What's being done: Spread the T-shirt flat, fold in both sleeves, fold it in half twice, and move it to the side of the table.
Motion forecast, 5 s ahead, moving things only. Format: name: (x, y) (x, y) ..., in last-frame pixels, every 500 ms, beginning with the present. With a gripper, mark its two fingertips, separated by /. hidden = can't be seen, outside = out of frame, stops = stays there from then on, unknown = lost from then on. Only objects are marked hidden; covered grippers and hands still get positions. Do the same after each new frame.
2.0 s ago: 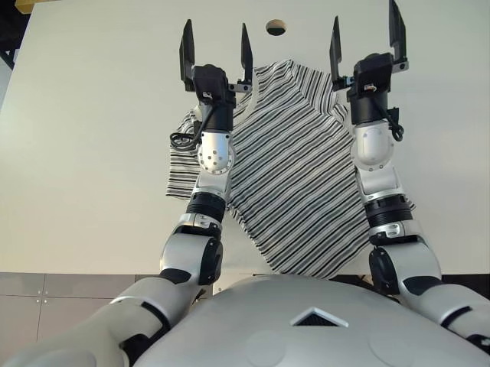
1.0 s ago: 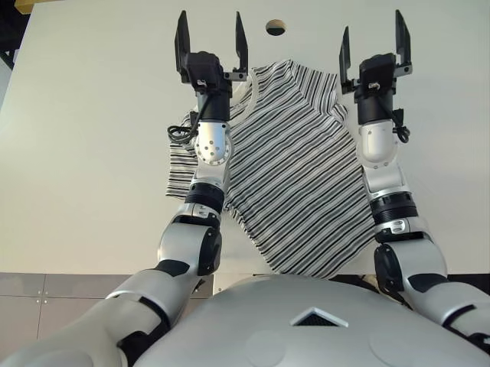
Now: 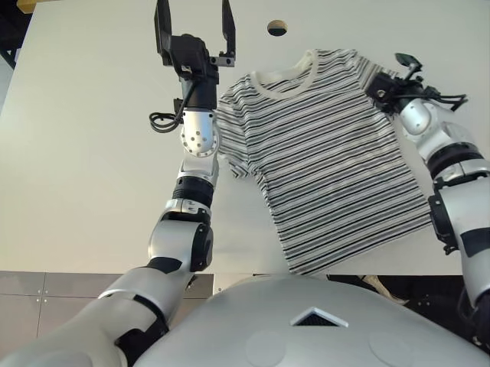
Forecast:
black and white striped T-shirt: (322, 157) (324, 159) (326, 161) (315, 160) (295, 164) (292, 174) (292, 174) (282, 162) stops
left gripper: (162, 0)/(225, 0) (209, 69)/(243, 80) (256, 139)/(260, 160) (264, 169)/(254, 198) (233, 155)/(231, 189) (228, 123)/(234, 163) (241, 61)/(244, 104) (241, 67)/(237, 95) (119, 0)/(168, 15) (153, 44)/(177, 71) (187, 89)/(186, 127)
right gripper: (373, 84)/(395, 54) (398, 52)/(432, 33) (423, 19)/(468, 13) (435, 0)/(488, 0) (399, 25)/(451, 10) (330, 71)/(363, 32) (296, 80)/(318, 40) (310, 70)/(339, 28) (310, 79)/(341, 39) (314, 82)/(345, 43) (318, 86)/(348, 47)

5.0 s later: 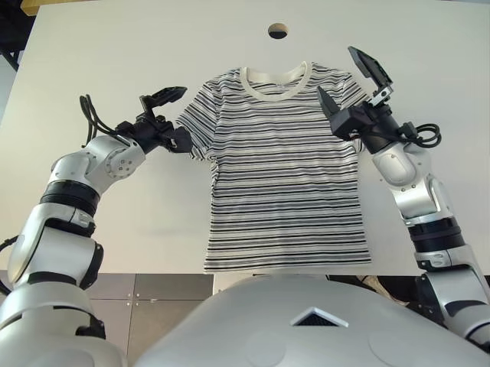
left gripper: (187, 89)/(186, 127) (186, 97)/(185, 118) (192, 102)/(190, 110) (220, 94)/(218, 100) (228, 66)/(233, 80) (211, 29)/(229, 54) (173, 20)/(201, 43) (180, 28)/(207, 50) (188, 39)/(213, 60) (195, 47)/(219, 68) (202, 55)/(224, 75)
right gripper: (318, 86)/(348, 47) (319, 88)/(349, 50) (321, 89)/(351, 52) (328, 88)/(360, 51) (372, 66)/(407, 30) (418, 54)/(450, 19) (384, 108)/(392, 77) (371, 111)/(375, 86) (365, 105)/(367, 92) (350, 101)/(352, 91) (335, 96)/(337, 89)

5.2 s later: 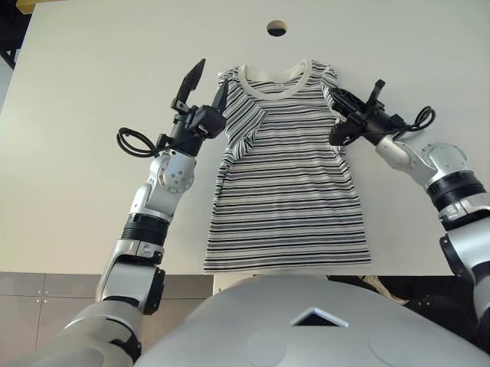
black and white striped T-shirt: (285, 167) (283, 169) (283, 169) (283, 169) (283, 169) (283, 169) (283, 169) (283, 167) (287, 142) (290, 116) (284, 113)
left gripper: (204, 58)/(227, 78) (204, 87)/(222, 107) (204, 205)/(206, 224) (228, 238)/(222, 258) (214, 227)/(209, 246) (217, 235)/(213, 255) (228, 250)/(224, 257) (232, 243)/(230, 246) (232, 160)/(232, 165) (218, 87)/(223, 94) (207, 68)/(218, 84)
right gripper: (329, 94)/(331, 89) (329, 119)/(334, 98) (371, 218)/(373, 196) (361, 242)/(352, 221) (354, 245)/(346, 223) (350, 246)/(342, 224) (349, 250)/(345, 242) (344, 246)/(342, 243) (351, 168)/(351, 163) (361, 76)/(367, 68) (341, 71)/(354, 54)

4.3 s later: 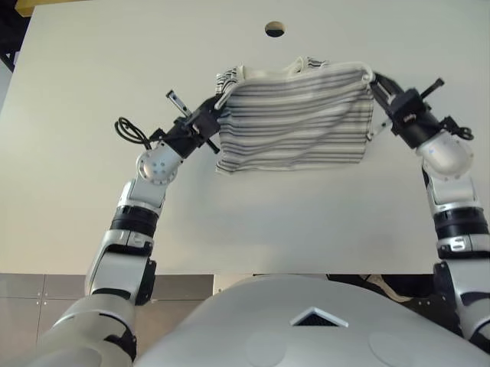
black and white striped T-shirt: (292, 117) (286, 114) (282, 112) (283, 115) (294, 132) (265, 163) (264, 161) (302, 164) (298, 168) stops
left gripper: (223, 94)/(225, 98) (212, 75)/(220, 88) (171, 59)/(193, 77) (117, 49)/(157, 66) (110, 51)/(155, 63) (100, 46)/(149, 56) (100, 46)/(149, 57) (119, 45)/(165, 59) (194, 104)/(217, 139) (229, 181)/(227, 209) (264, 203)/(256, 230)
right gripper: (369, 78)/(372, 73) (349, 73)/(359, 60) (341, 99)/(353, 81) (347, 149)/(352, 133) (340, 185)/(338, 175) (233, 232)/(228, 227) (261, 131)/(259, 113) (315, 144)/(320, 129) (361, 130)/(377, 106) (366, 220)/(364, 198) (341, 222)/(335, 200)

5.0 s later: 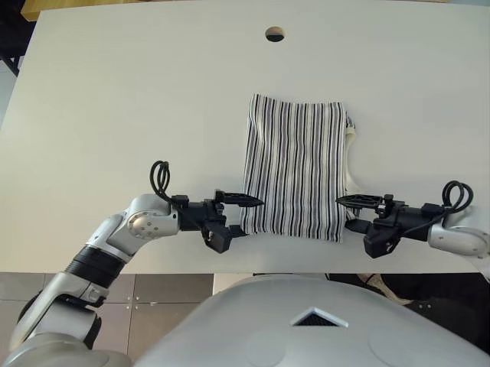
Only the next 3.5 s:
black and white striped T-shirt: (298, 168) (298, 168) (296, 168) (296, 166) (297, 147) (299, 134) (300, 126) (300, 121)
left gripper: (264, 203)/(256, 230) (263, 210)/(260, 218) (260, 208)/(257, 213) (257, 203)/(256, 208) (256, 136)/(260, 148) (241, 80)/(253, 102) (185, 42)/(218, 67) (132, 21)/(185, 37)
right gripper: (341, 222)/(335, 200) (338, 217)/(335, 212) (332, 220)/(328, 216) (341, 197)/(338, 192) (341, 149)/(341, 135) (340, 105)/(347, 84) (321, 92)/(334, 74) (295, 108)/(302, 96)

